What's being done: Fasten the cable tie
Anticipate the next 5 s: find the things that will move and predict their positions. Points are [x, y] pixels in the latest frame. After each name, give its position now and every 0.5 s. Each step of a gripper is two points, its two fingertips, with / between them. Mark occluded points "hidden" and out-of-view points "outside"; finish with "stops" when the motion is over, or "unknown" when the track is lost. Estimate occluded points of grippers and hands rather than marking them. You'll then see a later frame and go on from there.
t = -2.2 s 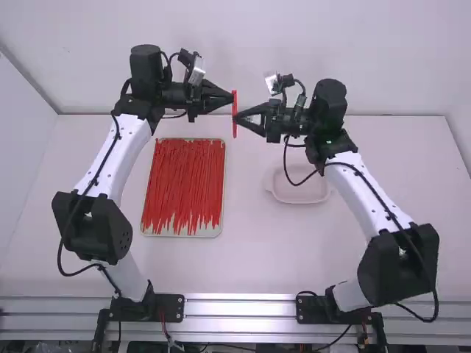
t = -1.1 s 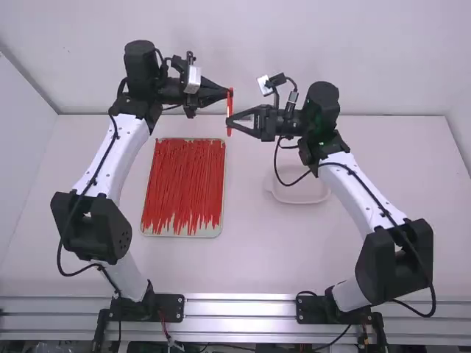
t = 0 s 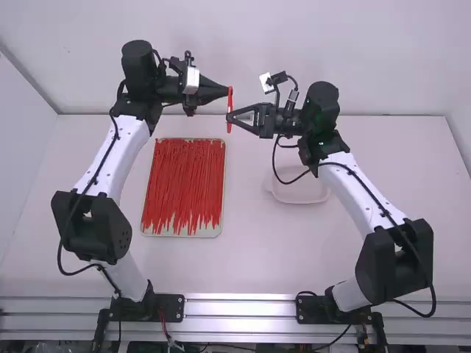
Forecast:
red cable tie: [230, 110] [229, 109] [229, 108] [229, 108] [229, 109] [229, 109] [233, 114] [237, 119] [239, 116] [239, 109] [237, 112]
robot's left gripper: [231, 91]/[231, 91] [228, 90]/[228, 90] [230, 87]/[230, 87] [231, 88]/[231, 88] [232, 91]/[232, 91] [232, 91]/[232, 91] [233, 96]/[233, 96] [239, 100]/[239, 100] [244, 114]/[244, 114] [239, 104]/[239, 104] [238, 91]/[237, 107]
robot's right gripper: [228, 116]/[228, 116] [228, 116]/[228, 116] [228, 116]/[228, 116] [228, 116]/[228, 116] [228, 116]/[228, 116] [228, 115]/[228, 115] [229, 107]/[229, 107] [232, 105]/[232, 105] [238, 104]/[238, 104] [238, 106]/[238, 106] [235, 111]/[235, 111]

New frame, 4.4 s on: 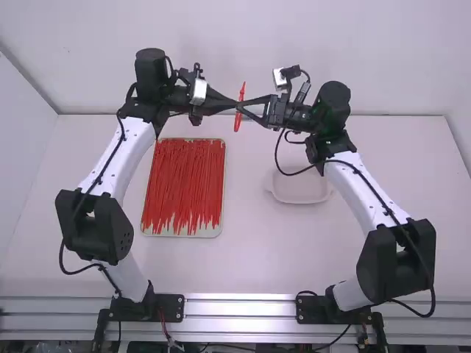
red cable tie: [239, 109] [237, 112] [236, 113] [234, 114] [233, 114] [233, 114] [235, 113] [238, 112] [240, 113] [245, 120] [250, 126]
robot's left gripper: [239, 104]/[239, 104] [238, 93]/[238, 108] [233, 94]/[232, 104] [236, 96]/[234, 106] [238, 102]/[238, 102] [238, 102]/[238, 102] [239, 104]/[239, 104] [241, 104]/[241, 104] [244, 106]/[244, 106] [246, 112]/[246, 112] [255, 119]/[255, 119]
robot's right gripper: [238, 106]/[238, 106] [235, 111]/[235, 111] [234, 112]/[234, 112] [232, 113]/[232, 113] [232, 113]/[232, 113] [232, 112]/[232, 112] [234, 111]/[234, 111] [236, 109]/[236, 109] [241, 107]/[241, 107] [252, 104]/[251, 107] [254, 105]/[254, 106]

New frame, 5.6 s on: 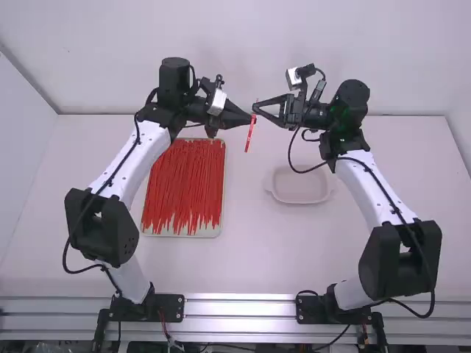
red cable tie: [252, 127] [252, 132] [252, 135] [252, 137] [254, 125] [255, 99] [256, 95] [258, 97] [258, 98] [276, 99] [296, 115]
robot's left gripper: [255, 120]/[255, 120] [254, 130]/[254, 130] [253, 145]/[253, 145] [250, 165]/[250, 165] [253, 149]/[253, 149] [249, 128]/[249, 128] [251, 127]/[251, 127] [254, 131]/[254, 131] [255, 129]/[253, 133] [245, 106]/[243, 127] [242, 128]/[245, 137]
robot's right gripper: [254, 106]/[254, 106] [253, 110]/[253, 110] [253, 109]/[253, 109] [253, 109]/[253, 109] [257, 107]/[256, 110] [253, 118]/[251, 120] [249, 121]/[248, 122] [250, 120]/[250, 120] [250, 119]/[250, 119] [269, 119]/[269, 119] [288, 130]/[288, 130]

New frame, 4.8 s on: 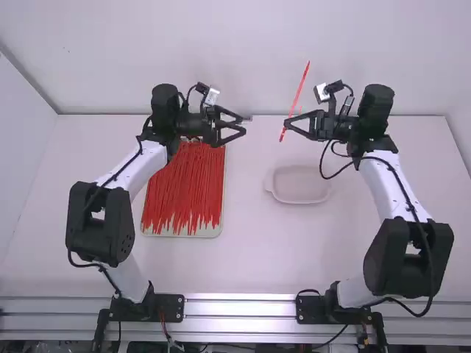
red cable tie: [294, 103] [300, 133] [305, 152] [308, 163] [306, 167] [306, 176] [306, 183] stops
robot's left gripper: [243, 118]/[245, 131] [241, 139]/[244, 147] [237, 146]/[241, 152] [232, 150]/[237, 156] [232, 150]/[237, 156] [225, 149]/[232, 155] [196, 138]/[212, 149] [187, 140]/[204, 149] [170, 143]/[185, 149] [152, 165]/[157, 166] [147, 189]/[147, 189]
robot's right gripper: [284, 122]/[284, 122] [290, 149]/[290, 149] [298, 166]/[298, 166] [301, 183]/[301, 183] [300, 181]/[306, 181] [291, 189]/[317, 194] [294, 173]/[324, 175] [311, 173]/[337, 171] [333, 175]/[351, 174] [342, 181]/[348, 181] [339, 197]/[339, 197]

